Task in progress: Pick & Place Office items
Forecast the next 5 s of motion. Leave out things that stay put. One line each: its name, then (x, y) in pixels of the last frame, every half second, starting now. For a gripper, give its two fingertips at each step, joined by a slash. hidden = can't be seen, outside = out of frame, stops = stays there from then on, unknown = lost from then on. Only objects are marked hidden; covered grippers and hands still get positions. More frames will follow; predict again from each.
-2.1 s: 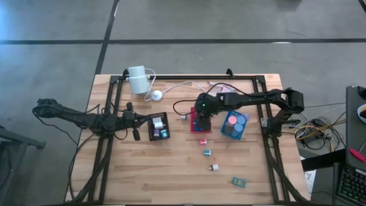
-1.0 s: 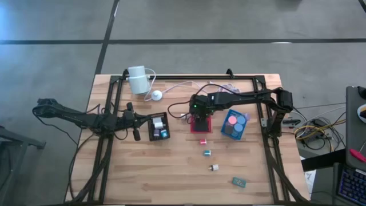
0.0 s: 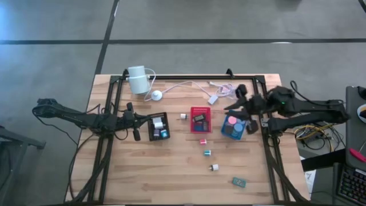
robot's left gripper: (151, 117)/(151, 118) (151, 117)/(151, 118) (151, 117)/(151, 117) (154, 114)/(154, 114) (173, 111)/(173, 111) (181, 113)/(181, 120) (185, 112)/(184, 124) (184, 112)/(183, 123) (184, 114)/(182, 123) (181, 117)/(181, 121) (181, 116)/(180, 121)
robot's right gripper: (226, 112)/(225, 109) (237, 114)/(237, 113) (234, 120)/(234, 119) (230, 123)/(230, 122) stops

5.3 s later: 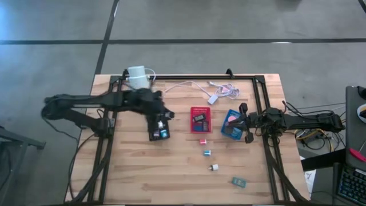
white plug adapter: (172, 115) (151, 113) (145, 116) (145, 117) (143, 111) (151, 114) (158, 122) hidden hidden hidden hidden
robot's left gripper: (172, 113)/(171, 118) (153, 112)/(153, 117) (147, 114)/(147, 119) (147, 116)/(146, 121) (145, 112)/(144, 116) (151, 110)/(152, 114) (162, 123)/(163, 127) (159, 129)/(160, 133) (158, 130)/(160, 134) (157, 129)/(159, 136) (161, 126)/(163, 134)

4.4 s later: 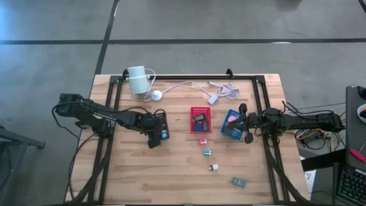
robot's left gripper: (157, 130)/(159, 135) (160, 127)/(162, 135) (161, 126)/(161, 128) (152, 126)/(152, 126) (149, 122)/(149, 122) stops
robot's right gripper: (228, 125)/(228, 124) (228, 125)/(228, 124) (228, 124)/(228, 123) (228, 122)/(228, 121) (228, 121)/(228, 121) (228, 121)/(227, 121) (227, 120)/(227, 120) (228, 120)/(227, 120) (229, 125)/(228, 124) (232, 143)/(232, 142) (239, 162)/(239, 158)

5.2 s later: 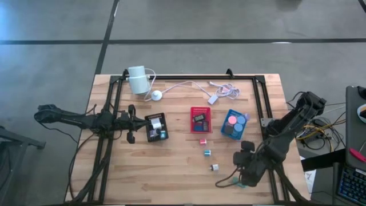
teal rectangular block: (239, 182) (239, 182) hidden hidden hidden (224, 182) (213, 166) (218, 143) (236, 122) stops
robot's right gripper: (238, 170)/(238, 162) (241, 186)/(240, 174) (239, 189)/(240, 176) (240, 188)/(241, 176) (240, 184)/(240, 178) (229, 188)/(228, 182) (212, 175)/(210, 169) (220, 141)/(217, 135) (234, 128)/(232, 122) stops

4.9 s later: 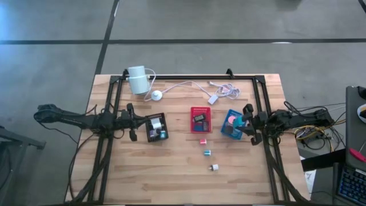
teal rectangular block: (238, 122) (234, 117) (226, 113) (205, 114) hidden hidden hidden hidden (198, 124) stops
robot's right gripper: (235, 127)/(234, 121) (234, 121)/(234, 116) (224, 118)/(224, 113) (206, 118)/(207, 112) (200, 125)/(201, 120) (200, 127)/(201, 122) (200, 128)/(201, 123) (202, 128)/(202, 121) (200, 124)/(199, 117) (226, 116)/(225, 115) (235, 117)/(235, 117)

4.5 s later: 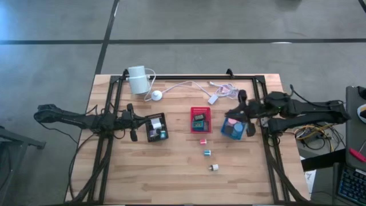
robot's left gripper: (150, 119)/(150, 119) (150, 119)/(150, 119) (150, 119)/(150, 119) (149, 116)/(149, 116) (161, 114)/(161, 114) (189, 144)/(189, 144) (209, 147)/(208, 154) (209, 148)/(207, 159) (209, 149)/(207, 159) (208, 151)/(207, 157) (209, 151)/(208, 155)
robot's right gripper: (226, 116)/(225, 115) (235, 117)/(235, 117) (237, 118)/(237, 118) (233, 122)/(233, 122) stops

